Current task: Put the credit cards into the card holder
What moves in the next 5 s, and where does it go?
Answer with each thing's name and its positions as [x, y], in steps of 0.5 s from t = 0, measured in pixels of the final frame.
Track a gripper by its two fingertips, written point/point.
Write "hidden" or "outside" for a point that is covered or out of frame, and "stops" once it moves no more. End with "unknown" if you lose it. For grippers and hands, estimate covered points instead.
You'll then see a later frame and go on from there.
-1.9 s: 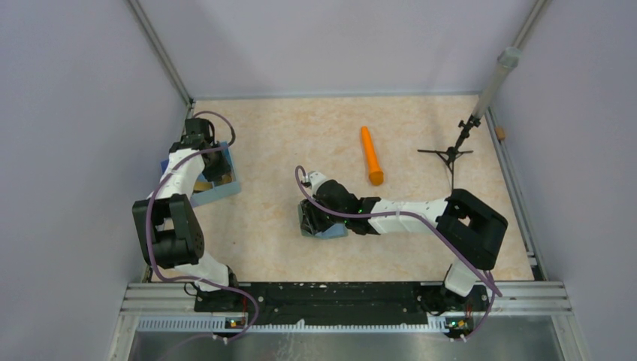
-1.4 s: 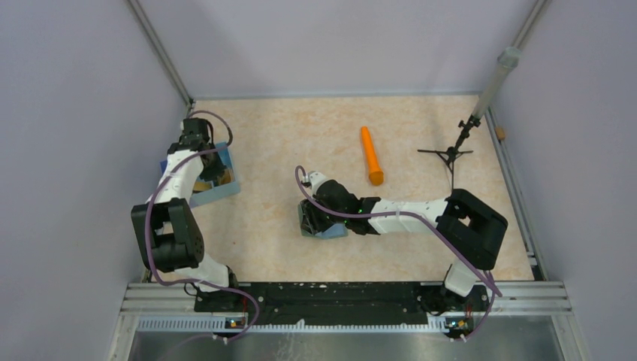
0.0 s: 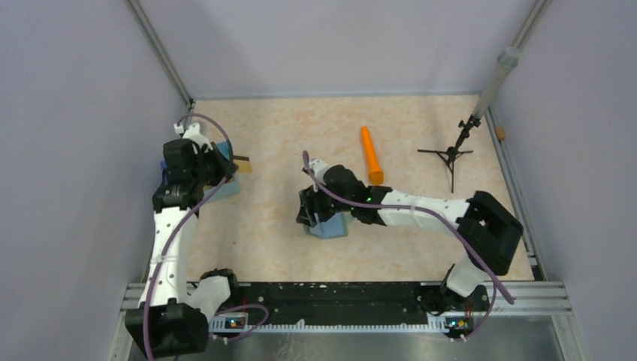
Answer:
gold credit card with black stripe: [239, 165] [313, 183] [333, 195] [337, 205] [337, 208] [335, 210] [330, 213] [327, 217] [328, 221] stops
robot's left gripper: [236, 166]/[236, 166] [302, 183]/[302, 183] [328, 193]/[328, 193] [327, 201]/[327, 201] [326, 196]/[331, 199] [301, 200]/[325, 198] [302, 212]/[317, 210] [306, 224]/[307, 224] [302, 226]/[305, 226] [299, 228]/[306, 226] [294, 228]/[300, 226]
robot's right gripper: [297, 219]/[309, 210] [333, 185]/[343, 172] [336, 204]/[339, 190] [338, 201]/[342, 189] [338, 202]/[338, 202] [336, 209]/[337, 209] [327, 216]/[328, 216] stops

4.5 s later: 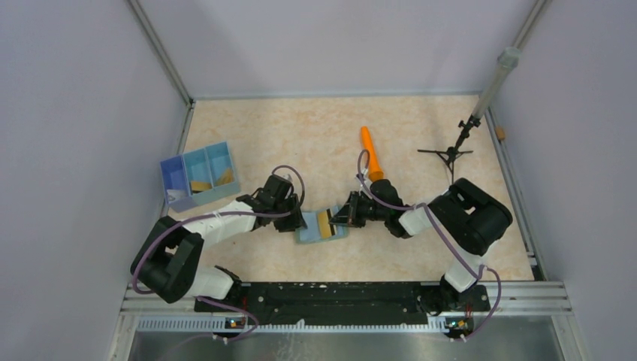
gold credit card with black stripe: [326, 223] [325, 224] [323, 225] [321, 225] [318, 225] [315, 226] [312, 226] [323, 226] [332, 226] [339, 224] [342, 223]
green and blue card holder: [321, 225] [321, 226] [320, 226] [320, 226] [320, 226] [320, 226] [320, 226] [329, 224] [338, 223] [347, 220] [351, 219]
robot's left gripper: [298, 228]/[305, 226] [294, 228]/[300, 227] [294, 228]/[298, 228] [294, 229]/[298, 228] [294, 229]/[298, 228] [294, 229]/[298, 228] [295, 229]/[300, 227] [299, 230]/[301, 229] [300, 230]/[308, 227] [309, 225]/[320, 220] [312, 227]/[323, 221]
robot's right gripper: [329, 221]/[329, 221] [329, 218]/[329, 218] [325, 224]/[325, 224] [323, 224]/[323, 224] [322, 223]/[322, 223] [319, 224]/[319, 224] [312, 225]/[316, 225] [316, 221]/[328, 219] [323, 225]/[339, 219] [331, 224]/[350, 215] [336, 220]/[354, 209]

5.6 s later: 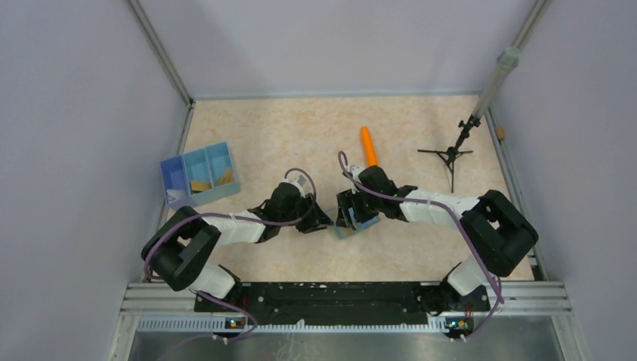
robot's left gripper: [327, 225]/[333, 222] [329, 224]/[332, 223] [317, 222]/[331, 216] [261, 184]/[285, 173] [225, 182]/[249, 171] [220, 177]/[245, 168] [218, 170]/[243, 161] [222, 175]/[240, 167] [225, 171]/[237, 166] [224, 167]/[233, 164] [222, 168]/[230, 165]
robot's right gripper: [337, 224]/[353, 216] [333, 226]/[346, 221] [333, 225]/[349, 219] [341, 205]/[358, 198] [342, 209]/[359, 202] [340, 209]/[356, 202] [340, 211]/[355, 205] stops

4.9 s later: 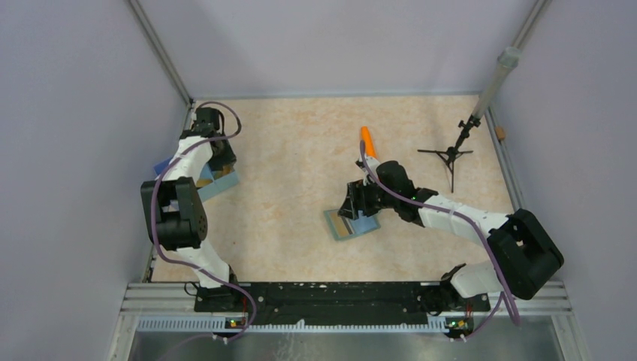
robot's left gripper: [222, 168]/[230, 165] [222, 169]/[229, 165] [220, 169]/[227, 165] [221, 169]/[228, 166] [220, 169]/[227, 166] [218, 169]/[225, 166] [209, 173]/[215, 169] [204, 181]/[209, 178] [208, 180]/[210, 179] [208, 178]/[208, 178] [206, 171]/[206, 171]

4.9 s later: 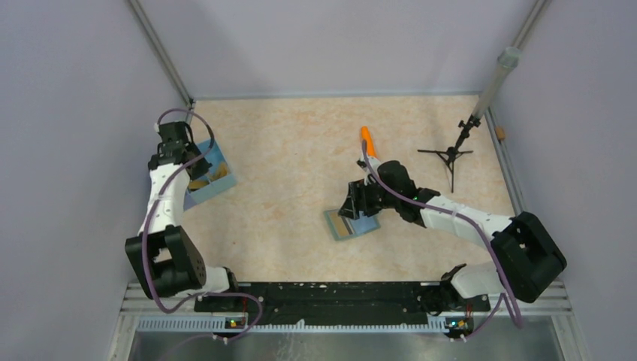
gold credit card with black stripe: [198, 177] [292, 174] [323, 204] [337, 216] [335, 205] [338, 201] [346, 206] [352, 212] [349, 216] [346, 220] [345, 222]
robot's left gripper: [204, 172]/[204, 172] [283, 175]/[283, 175] [322, 212]/[322, 212] [325, 214]/[325, 214] [332, 210]/[336, 212] [336, 198]/[337, 199] [335, 202]/[335, 202] [356, 214]/[356, 214] [353, 219]/[353, 219] [351, 222]/[351, 222] [350, 224]/[350, 224]
robot's right gripper: [339, 212]/[352, 207] [343, 207]/[354, 197] [345, 217]/[350, 207] [342, 217]/[342, 217] [341, 206]/[341, 206] [341, 197]/[341, 197] [349, 197]/[362, 193] [373, 206]/[392, 205] [375, 205]/[387, 204] [378, 202]/[380, 202] [380, 204]/[380, 204]

